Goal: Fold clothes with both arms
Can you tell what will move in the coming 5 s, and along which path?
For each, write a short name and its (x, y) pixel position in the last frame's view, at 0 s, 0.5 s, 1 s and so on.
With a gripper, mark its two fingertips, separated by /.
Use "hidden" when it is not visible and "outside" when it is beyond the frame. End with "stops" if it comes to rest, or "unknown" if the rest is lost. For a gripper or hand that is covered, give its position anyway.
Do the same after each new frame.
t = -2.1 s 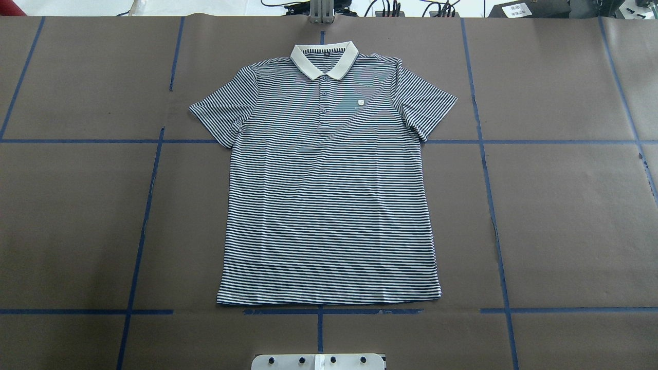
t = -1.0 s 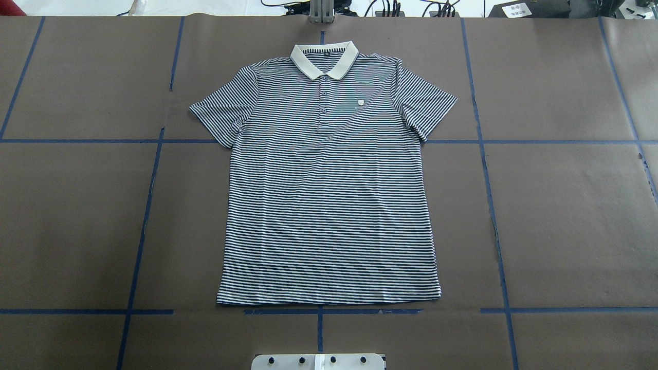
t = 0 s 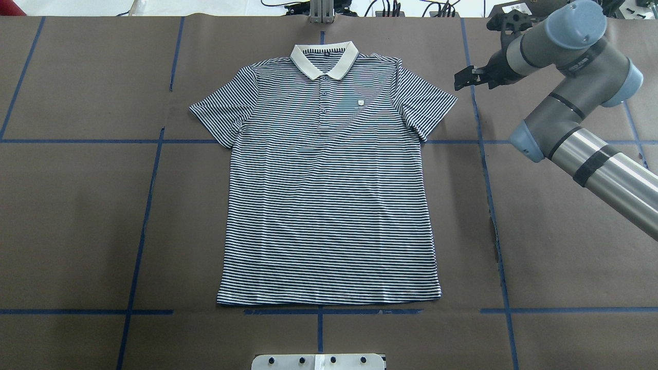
robot's left gripper: outside outside outside outside outside outside outside outside outside outside (79, 70)/(117, 72)
robot's right gripper: (457, 87)/(488, 86) (437, 91)/(468, 89) (437, 99)/(467, 94) (442, 101)/(465, 97) (447, 99)/(454, 98) (440, 91)/(441, 91) (409, 84)/(410, 84) (357, 90)/(358, 90) (347, 90)/(361, 88) (358, 80)/(390, 75) (428, 62)/(461, 56)

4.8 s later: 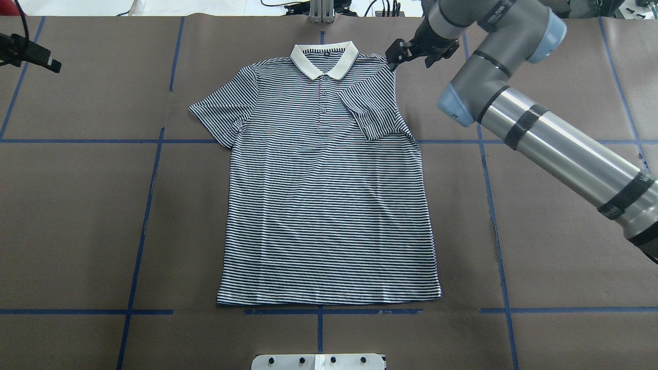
robot's left gripper: (23, 63)/(60, 69) (132, 84)/(169, 81) (168, 109)/(201, 101) (182, 114)/(212, 107) (193, 114)/(214, 110) (221, 101)/(222, 101) (270, 82)/(270, 82) (281, 85)/(296, 79) (262, 97)/(296, 84) (225, 118)/(262, 105) (217, 121)/(258, 107)
robot's right gripper: (395, 68)/(427, 64) (449, 63)/(485, 55) (466, 74)/(502, 66) (466, 74)/(502, 67) (466, 74)/(502, 67) (467, 74)/(503, 67) (472, 79)/(508, 72) (477, 84)/(511, 77) (465, 95)/(499, 92) (442, 167)/(480, 171) (412, 248)/(451, 252)

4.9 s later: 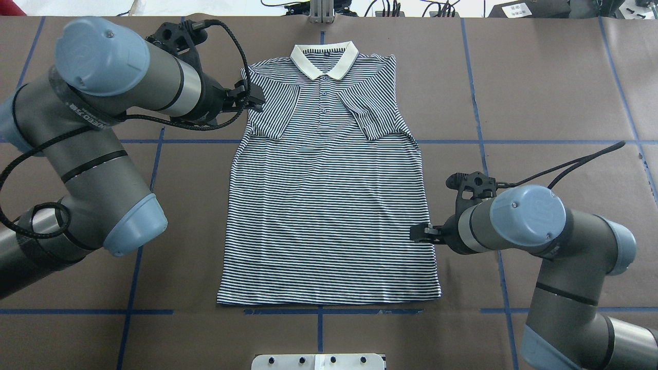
robot's left gripper: (217, 121)/(258, 108) (220, 121)/(262, 107) (222, 121)/(265, 107) (223, 121)/(265, 107) (223, 121)/(266, 107) (228, 200)/(268, 184) (225, 305)/(263, 284) (207, 317)/(245, 297) (205, 312)/(241, 292) (209, 310)/(239, 293) (227, 300)/(228, 299)
robot's right gripper: (417, 238)/(456, 243) (411, 268)/(450, 272) (417, 280)/(456, 284) (422, 287)/(445, 290) (430, 290)/(432, 290) (427, 285)/(428, 285) (423, 277)/(424, 277) stops

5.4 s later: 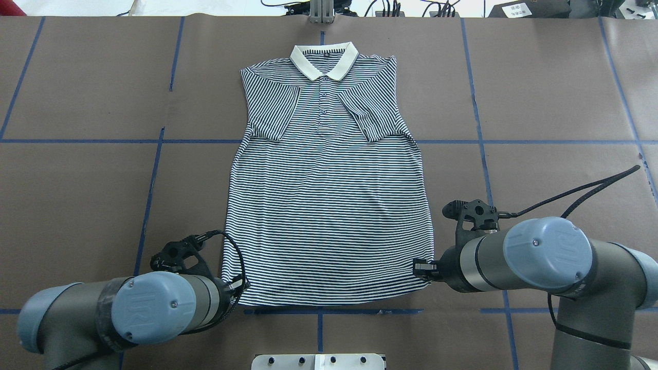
striped polo shirt: (326, 183) (333, 216) (333, 228) (330, 189) (328, 169) (326, 161) (325, 157) stops
robot's left gripper: (229, 296)/(229, 295) (222, 314)/(223, 314) (216, 334)/(217, 334) (211, 254)/(212, 253) (204, 191)/(205, 190) (208, 149)/(209, 148) (213, 125)/(214, 124) (220, 117)/(221, 116) (226, 114)/(232, 111) (217, 116)/(249, 102) (220, 115)/(256, 98)
robot's right gripper: (425, 277)/(426, 277) (445, 317)/(446, 317) (449, 320)/(451, 320) (422, 211)/(423, 212) (416, 134)/(418, 134) (406, 98)/(407, 98) (408, 95)/(410, 95) (410, 98)/(411, 98) (408, 98)/(411, 98) (398, 101)/(425, 102) (405, 150)/(440, 153)

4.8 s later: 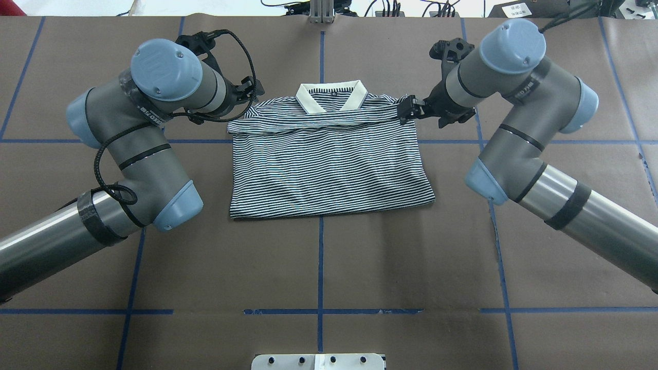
striped polo shirt: (328, 154) (328, 154) (328, 154) (329, 155) (359, 186) (390, 229) (402, 248) stops
robot's left gripper: (218, 115)/(253, 99) (221, 115)/(257, 98) (222, 116)/(258, 99) (222, 117)/(258, 100) (223, 116)/(259, 99) (226, 117)/(262, 100) (247, 168)/(283, 149) (269, 260)/(302, 235) (272, 266)/(301, 243) (275, 262)/(297, 246) (286, 253)/(286, 253)
robot's right gripper: (402, 122)/(437, 125) (405, 175)/(439, 178) (410, 194)/(442, 195) (423, 199)/(427, 199) (449, 234)/(451, 234) (479, 328)/(482, 328) (459, 322)/(488, 324) (448, 250)/(489, 259) (447, 242)/(487, 251) stops

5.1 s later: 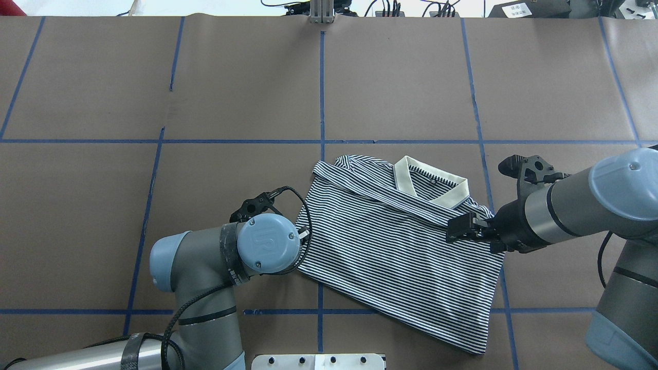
striped polo shirt: (402, 248) (386, 236) (354, 214) (337, 193) (334, 188) stops
robot's left gripper: (286, 251)/(286, 251) (273, 216)/(273, 216) (255, 148)/(256, 148) (275, 97)/(276, 96) (264, 88)/(286, 80) (246, 97)/(281, 88) (218, 119)/(258, 109) (213, 131)/(256, 122) (215, 132)/(257, 123) (218, 136)/(260, 127) (221, 141)/(263, 132)
robot's right gripper: (448, 238)/(488, 248) (448, 238)/(488, 247) (448, 236)/(488, 246) (443, 230)/(483, 240) (428, 221)/(468, 231) (401, 206)/(440, 213) (370, 222)/(410, 221) (361, 247)/(400, 241) (374, 254)/(412, 245) (396, 249)/(434, 238) (437, 236)/(476, 223)

